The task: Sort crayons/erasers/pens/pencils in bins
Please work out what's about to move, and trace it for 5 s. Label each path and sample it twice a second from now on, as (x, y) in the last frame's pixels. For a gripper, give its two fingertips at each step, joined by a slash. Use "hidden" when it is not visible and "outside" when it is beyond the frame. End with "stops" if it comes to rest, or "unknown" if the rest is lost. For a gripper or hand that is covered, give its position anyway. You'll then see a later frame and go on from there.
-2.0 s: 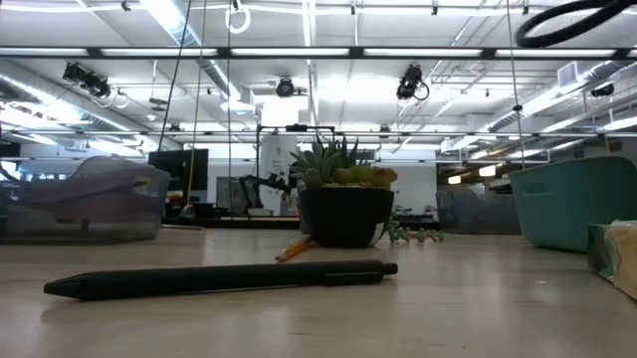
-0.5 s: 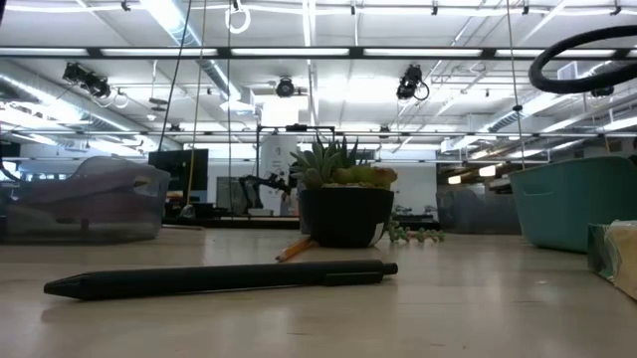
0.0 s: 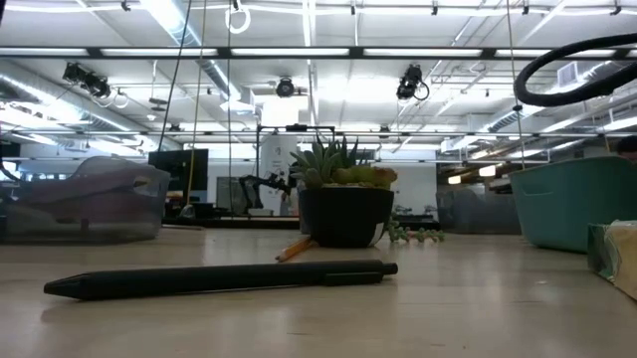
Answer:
robot's right gripper: outside outside outside (624, 99)/(635, 115) (556, 34)/(583, 76) outside outside outside outside outside outside

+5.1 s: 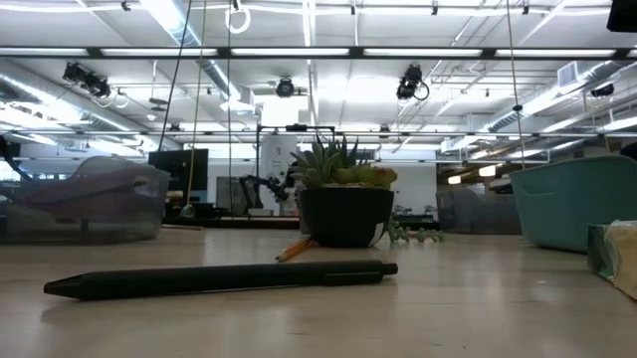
yellow-green eraser: hidden hidden hidden hidden hidden hidden hidden hidden (421, 13) (539, 45) hidden
robot's right gripper: outside outside/(599, 15) outside outside outside outside outside outside (412, 9)/(413, 11) (551, 38)/(552, 42) (578, 30)/(575, 44)

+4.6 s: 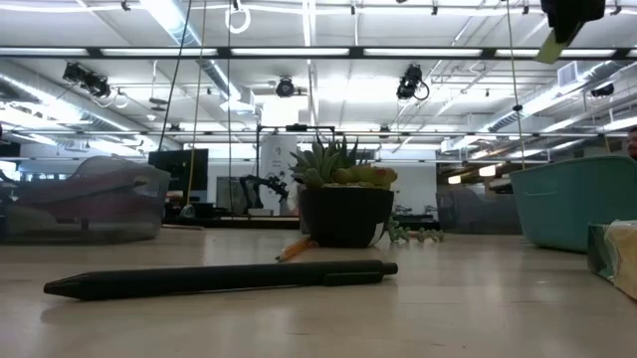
robot's left gripper: outside outside outside outside (250, 15)/outside outside (233, 57)/(243, 36) (255, 147)/(277, 134) (259, 194)/(290, 183) (262, 221)/(291, 211) (267, 228)/(296, 219)
robot's right gripper: (566, 40)/(567, 44) (575, 30)/(572, 47) (484, 24)/(490, 41) (441, 80)/(456, 92) (430, 98)/(445, 112) (426, 94)/(442, 109) (450, 80)/(464, 96) (525, 22)/(531, 43) (524, 3)/(527, 24) (527, 9)/(527, 29) (528, 9)/(528, 29)

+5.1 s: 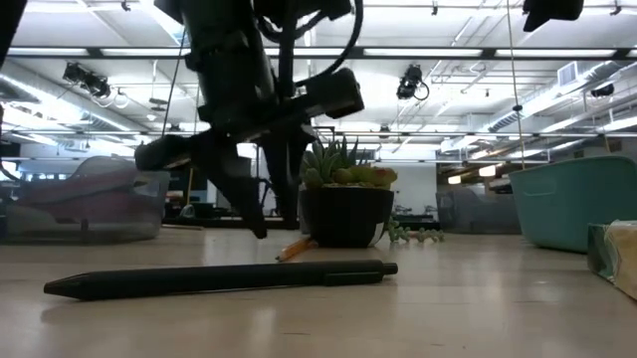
orange pencil with pink eraser: (298, 248) (298, 248) (298, 248) (294, 248) (244, 242) (222, 241) (219, 242) (219, 242) (219, 242) (221, 240) (253, 228)
robot's left gripper: (263, 237)/(291, 229) (268, 242)/(297, 233) (249, 279)/(283, 271) (234, 281)/(264, 277) (200, 251)/(210, 252) (165, 237)/(174, 240) (174, 220)/(179, 221) (158, 235)/(182, 242) (153, 250)/(168, 255) (159, 247)/(162, 248) (197, 207)/(198, 207)
robot's right gripper: (528, 9)/(528, 30) (536, 14)/(536, 33) (535, 14)/(536, 33) (540, 13)/(539, 32) (541, 13)/(539, 32) (542, 13)/(539, 33) (542, 13)/(539, 33) (541, 13)/(540, 33) (540, 13)/(540, 33) (540, 13)/(540, 33) (534, 14)/(538, 34)

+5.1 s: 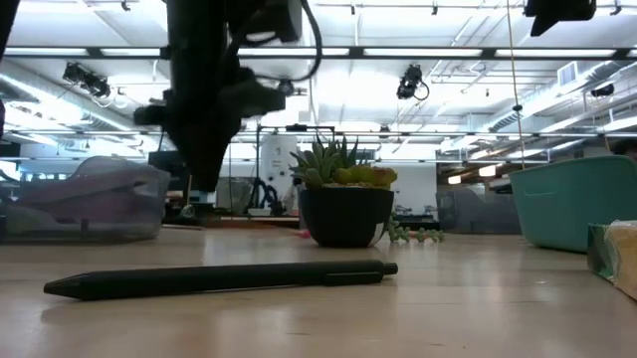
orange pencil with pink eraser: (261, 225) (257, 232) (254, 239) (254, 239) (258, 238) (258, 238) (258, 238) (262, 238) (275, 238) stops
robot's left gripper: (207, 192)/(208, 192) (226, 157)/(228, 157) (193, 220)/(205, 222) (192, 240)/(203, 243) (204, 236)/(216, 239) (206, 233)/(214, 236) (192, 257)/(197, 259) (211, 249)/(212, 249) (238, 229)/(239, 229) (236, 226)/(237, 226) (229, 222)/(232, 221)
robot's right gripper: (531, 15)/(536, 34) (513, 19)/(519, 37) (511, 25)/(517, 43) (512, 24)/(518, 42) (514, 23)/(520, 41) (490, 17)/(496, 36) (443, 33)/(450, 53) (428, 46)/(436, 63) (424, 48)/(433, 65) (419, 66)/(425, 78) (396, 110)/(391, 115)

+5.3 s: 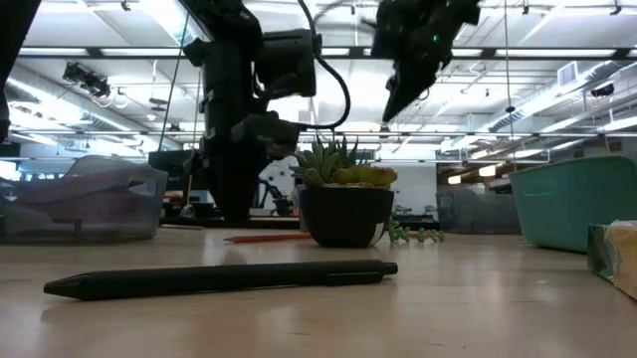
translucent gray plastic bin: (340, 209) (340, 209) (340, 209) (340, 209) (340, 209) (337, 209) (335, 209) (335, 209) (331, 209) (310, 208) (292, 208)
robot's left gripper: (234, 228)/(241, 227) (230, 243)/(232, 243) (237, 240)/(238, 240) (237, 230)/(238, 230) (245, 225)/(245, 225) (251, 217)/(251, 217) (247, 217)/(247, 217) (243, 217)/(243, 217) (259, 185)/(259, 185) (279, 155)/(280, 154) (270, 149)/(271, 148)
robot's right gripper: (388, 118)/(384, 123) (386, 137)/(379, 142) (371, 171)/(364, 173) (369, 174)/(361, 176) (378, 210)/(369, 210) (360, 216)/(354, 215) (354, 214)/(348, 213) (378, 196)/(374, 197) (378, 213)/(379, 210) (338, 211)/(338, 209) (360, 208)/(356, 210)

